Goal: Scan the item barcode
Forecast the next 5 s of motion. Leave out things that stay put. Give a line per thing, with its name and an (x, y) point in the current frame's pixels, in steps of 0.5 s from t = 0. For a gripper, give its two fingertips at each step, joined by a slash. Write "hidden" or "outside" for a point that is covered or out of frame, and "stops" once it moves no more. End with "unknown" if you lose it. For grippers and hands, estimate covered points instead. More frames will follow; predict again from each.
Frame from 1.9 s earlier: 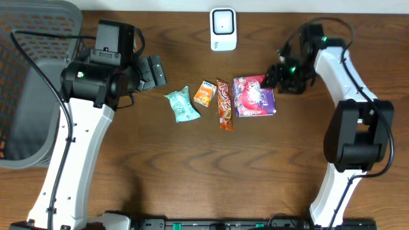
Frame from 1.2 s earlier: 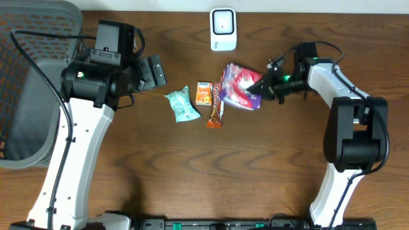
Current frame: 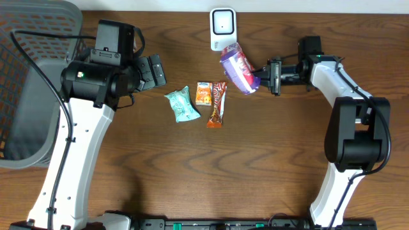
pink and purple packet: (240, 68) (222, 17) (235, 13) (261, 15) (367, 59) (400, 91) stops
red-orange candy bar: (217, 105) (217, 105) (217, 105) (217, 105) (217, 105) (217, 105) (217, 105) (217, 105) (217, 105) (222, 107) (226, 110)
right gripper: (252, 73)/(254, 79) (226, 24)/(231, 29) (235, 23)/(241, 28) (254, 27)/(259, 31) (363, 59)/(366, 68) (401, 89)/(406, 95) (331, 69)/(338, 83) (265, 74)/(277, 84) (219, 90)/(234, 95) (220, 99)/(234, 102) (221, 106)/(235, 108)

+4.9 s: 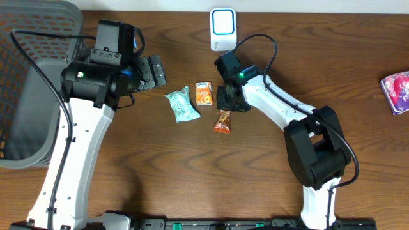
red-orange candy bar: (226, 109) (227, 112) (228, 114) (228, 115) (225, 115) (222, 116) (222, 116) (223, 115) (234, 103) (246, 102) (247, 109)
right gripper: (221, 107)/(234, 108) (222, 105)/(237, 107) (223, 106)/(240, 107) (223, 112)/(239, 113) (218, 112)/(234, 111) (212, 111)/(230, 109) (212, 120)/(229, 114) (219, 116)/(225, 114) (232, 104)/(236, 105) (245, 104)/(249, 108) (260, 105)/(265, 110)

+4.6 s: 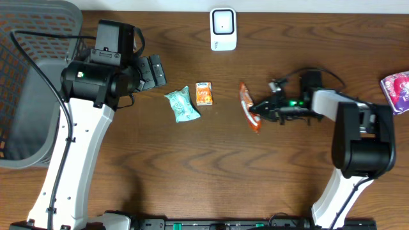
red-orange candy bar: (250, 107) (247, 110) (245, 111) (245, 111) (245, 111) (245, 103) (248, 96) (263, 107) (268, 111) stops
right gripper: (249, 109)/(252, 112) (265, 103)/(270, 109) (252, 109)/(263, 109) (234, 116)/(248, 110) (239, 111)/(247, 108) (241, 101)/(247, 101) (247, 91)/(250, 95) (271, 100)/(274, 108) (273, 98)/(282, 104) (262, 100)/(277, 103) (262, 102)/(280, 104)

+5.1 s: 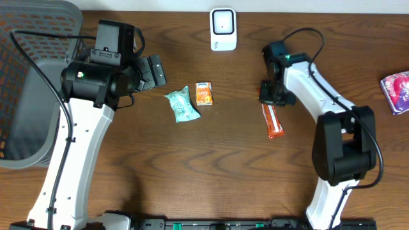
red-orange candy bar: (270, 112) (270, 112) (269, 113) (270, 114) (271, 115) (271, 115) (270, 114) (264, 111) (242, 107) (266, 114) (267, 114)
right gripper: (263, 102)/(282, 104) (265, 114)/(284, 115) (264, 118)/(281, 119) (260, 109)/(280, 110) (260, 108)/(279, 107) (263, 113)/(277, 109) (266, 113)/(273, 110) (260, 110)/(266, 109) (239, 103)/(243, 106) (270, 107)/(275, 113) (272, 99)/(282, 103)

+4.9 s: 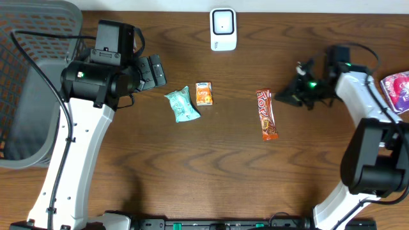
red-orange candy bar: (267, 114) (267, 114) (269, 118) (270, 119) (269, 118) (268, 117) (268, 117) (261, 117) (257, 118) (248, 114) (242, 77)
right gripper: (274, 96)/(284, 102) (258, 113)/(273, 116) (263, 117)/(280, 119) (262, 104)/(278, 107) (259, 102)/(273, 106) (259, 101)/(274, 105) (258, 109)/(271, 113) (254, 114)/(265, 118) (253, 113)/(261, 118) (248, 111)/(253, 115) (242, 75)/(246, 78)

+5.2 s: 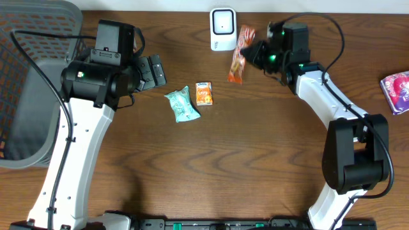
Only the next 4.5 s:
red-orange candy bar: (241, 54) (231, 17) (258, 25) (299, 41) (361, 78) (373, 85) stops
small orange packet: (204, 93) (204, 93) (204, 93) (204, 93) (204, 93) (204, 93) (204, 93) (204, 93) (204, 93) (219, 101)
right gripper: (240, 51)/(244, 55) (235, 10)/(238, 15) (261, 19)/(264, 23) (303, 35)/(306, 39) (366, 68)/(372, 75) (372, 60)/(381, 73) (299, 62)/(309, 72) (209, 68)/(222, 73) (194, 93)/(212, 95) (211, 103)/(227, 100)

